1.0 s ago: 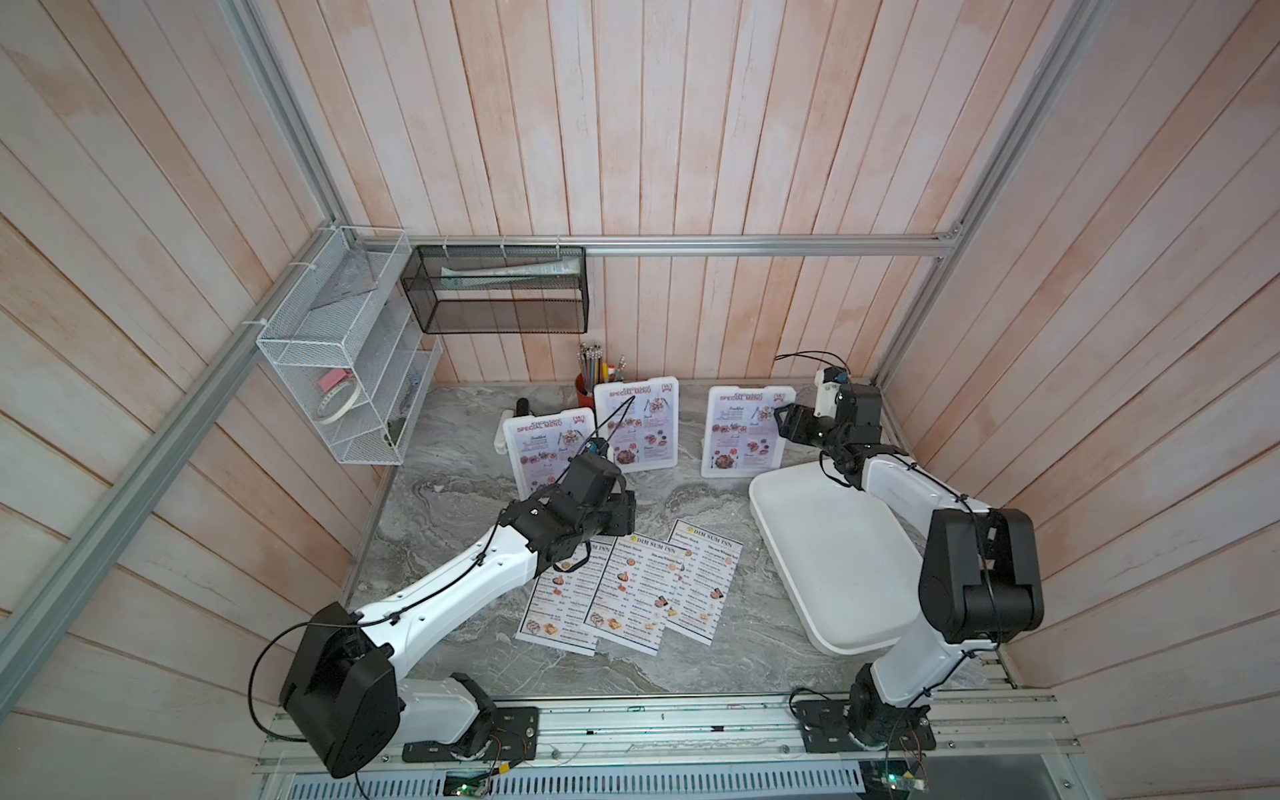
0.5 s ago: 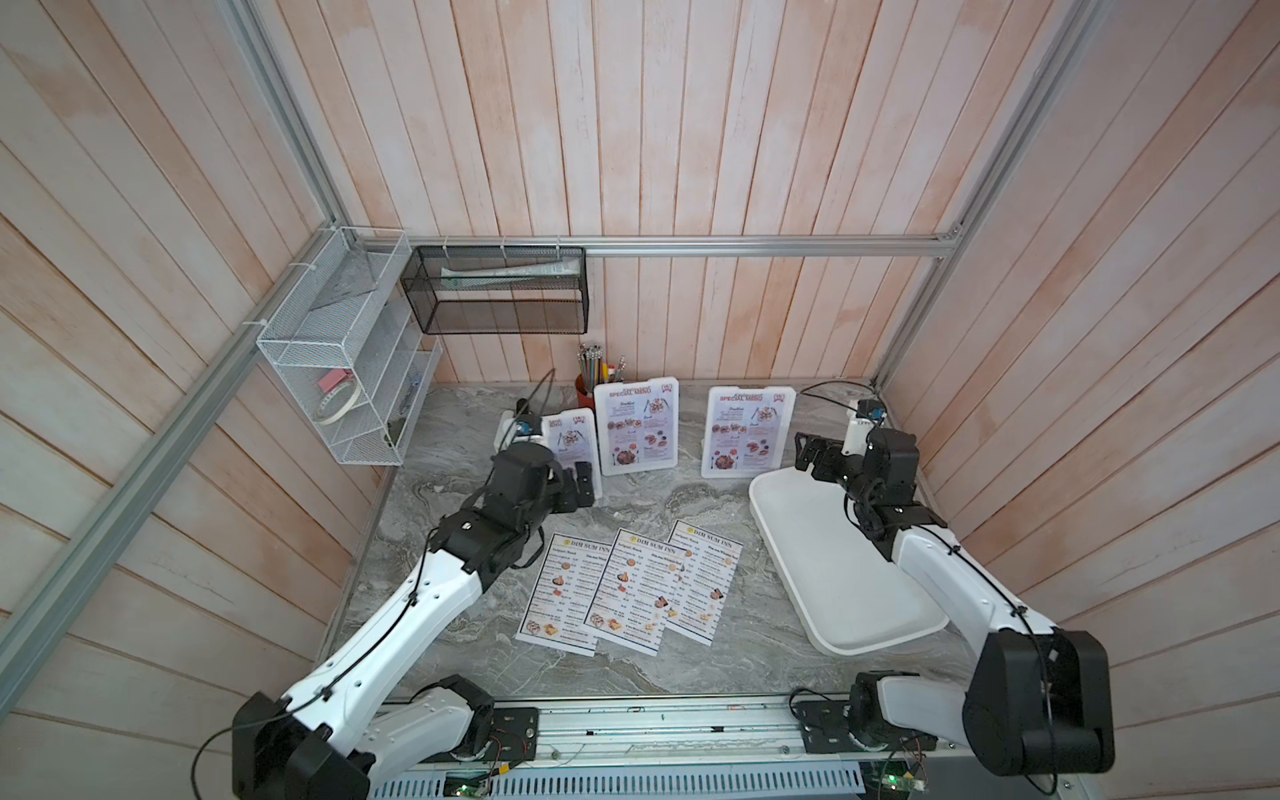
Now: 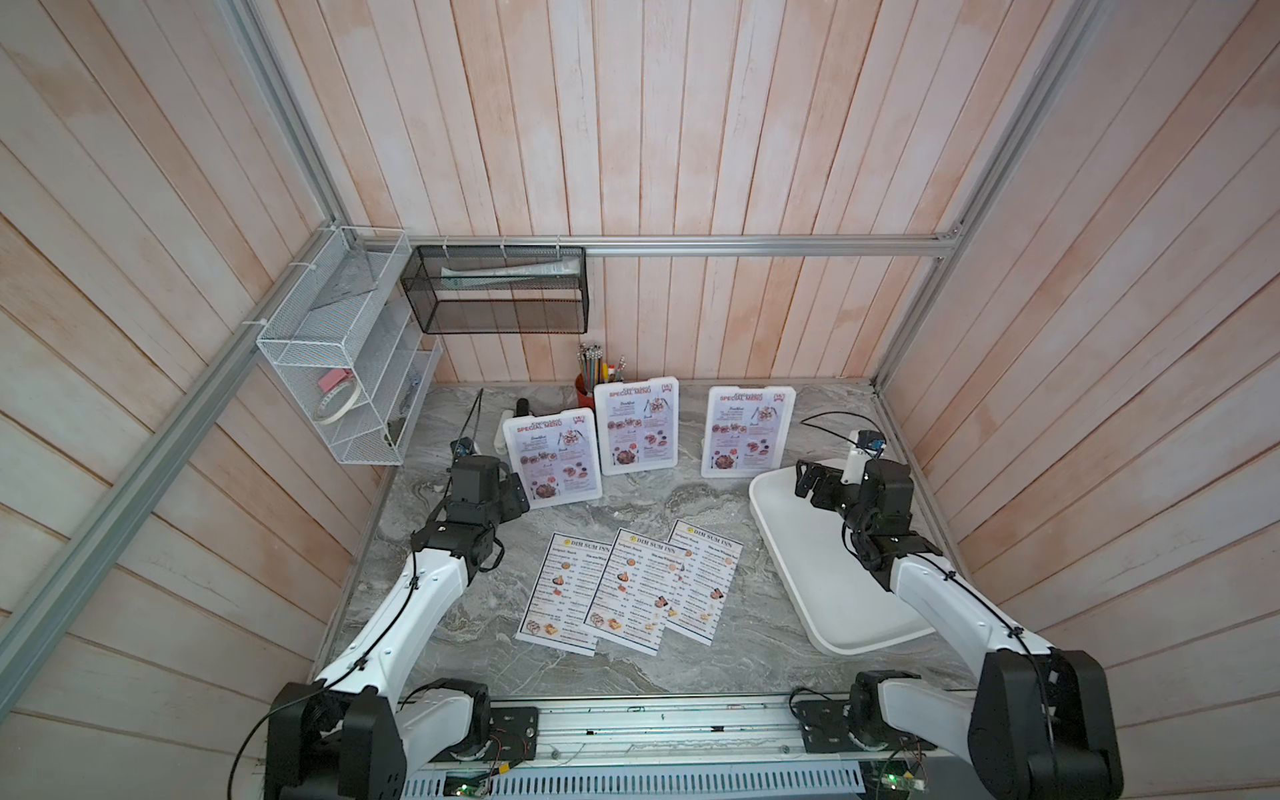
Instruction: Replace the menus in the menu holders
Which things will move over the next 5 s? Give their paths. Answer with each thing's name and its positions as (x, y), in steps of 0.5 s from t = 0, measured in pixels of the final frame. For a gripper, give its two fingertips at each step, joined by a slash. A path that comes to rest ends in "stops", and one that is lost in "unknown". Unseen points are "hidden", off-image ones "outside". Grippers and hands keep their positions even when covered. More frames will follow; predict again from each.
robot's left gripper: (473, 498)/(515, 484) (483, 482)/(521, 469) (482, 481)/(519, 468) (440, 486)/(490, 472) (449, 495)/(498, 486) (460, 493)/(507, 486) stops
robot's right gripper: (800, 463)/(844, 473) (794, 460)/(836, 470) (795, 454)/(836, 463) (815, 470)/(863, 478) (818, 494)/(868, 500) (820, 480)/(869, 486) stops

